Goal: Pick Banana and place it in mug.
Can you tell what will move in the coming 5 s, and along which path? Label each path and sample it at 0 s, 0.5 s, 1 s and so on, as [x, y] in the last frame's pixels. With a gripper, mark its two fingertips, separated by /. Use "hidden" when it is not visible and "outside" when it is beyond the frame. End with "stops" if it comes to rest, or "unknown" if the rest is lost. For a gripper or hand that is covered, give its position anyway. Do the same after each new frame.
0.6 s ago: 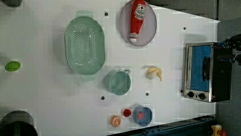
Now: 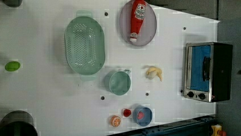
peeled toy banana: [154, 73] [154, 73] [154, 73] [155, 74] [157, 75] [158, 76] [157, 79] [155, 82] [148, 84] [127, 84] [118, 81]
robot gripper: outside outside outside [150, 74]/[152, 76] [152, 75]/[153, 77] [152, 77]/[153, 78] [150, 80]/[151, 82] [148, 83]/[149, 85] [140, 85]/[142, 87] [122, 84]/[123, 86] [123, 78]/[133, 90]

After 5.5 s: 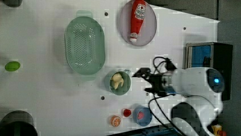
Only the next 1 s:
robot gripper: [132, 76]/[144, 89] [186, 64]/[194, 83] outside

